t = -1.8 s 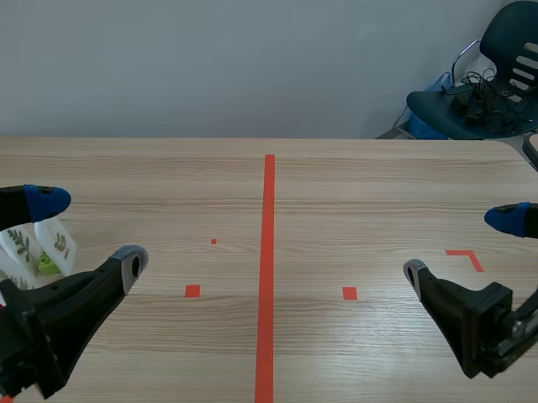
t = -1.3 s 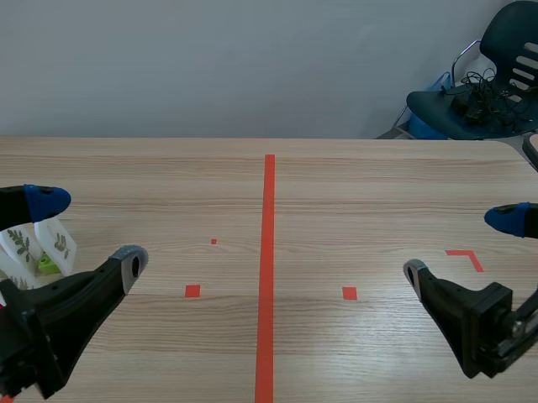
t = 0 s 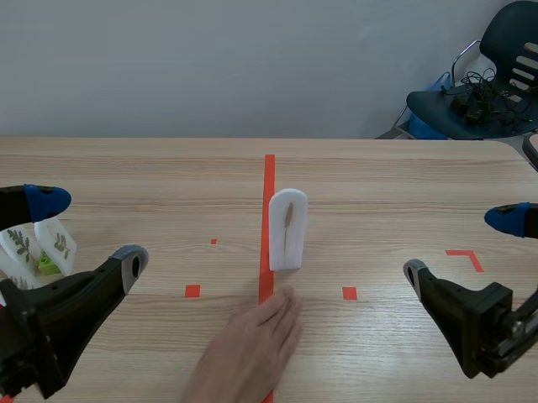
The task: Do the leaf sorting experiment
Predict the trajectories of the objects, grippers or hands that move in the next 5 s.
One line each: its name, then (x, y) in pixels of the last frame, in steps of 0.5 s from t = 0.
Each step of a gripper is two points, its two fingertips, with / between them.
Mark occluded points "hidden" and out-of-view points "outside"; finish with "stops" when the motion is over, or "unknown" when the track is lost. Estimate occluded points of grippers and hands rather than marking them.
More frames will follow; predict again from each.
robot's right gripper: (406, 261)/(484, 216) (406, 261)/(484, 216) (406, 263)/(484, 218) (413, 255)/(486, 198) (448, 242)/(520, 191) (438, 244)/(496, 199) (371, 236)/(423, 199) (310, 244)/(360, 198) (294, 236)/(344, 197) (254, 248)/(302, 199) (269, 232)/(286, 215)

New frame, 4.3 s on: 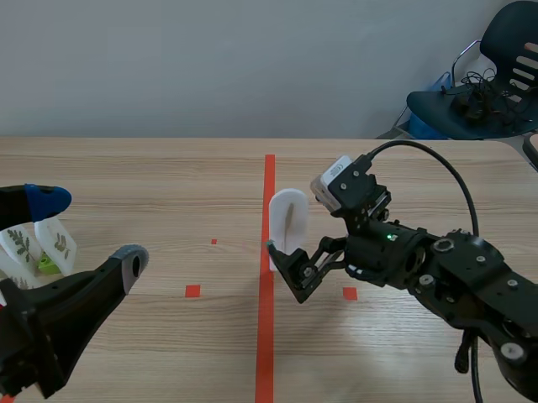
white card with grass spike: (288, 229) (288, 229) (289, 228) (283, 207) (415, 175) (513, 231) (534, 253) (535, 259) (533, 262) stops
robot's right gripper: (267, 236)/(317, 192) (264, 237)/(290, 210) (284, 227)/(291, 220) (277, 203)/(281, 199) (405, 158)/(410, 156) outside outside outside outside outside outside

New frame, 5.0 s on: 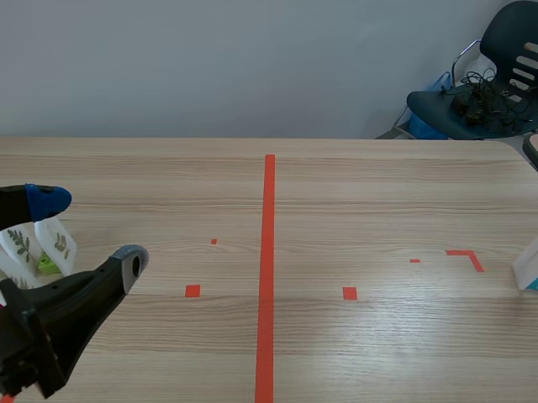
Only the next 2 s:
robot's left gripper: (70, 202)/(137, 247) (72, 203)/(138, 250) (84, 187)/(142, 237) (87, 197)/(144, 249) (87, 197)/(144, 249)
robot's right gripper: outside (501, 180)/outside (382, 227)/(441, 191) (390, 235)/(449, 196) (390, 232)/(449, 194)

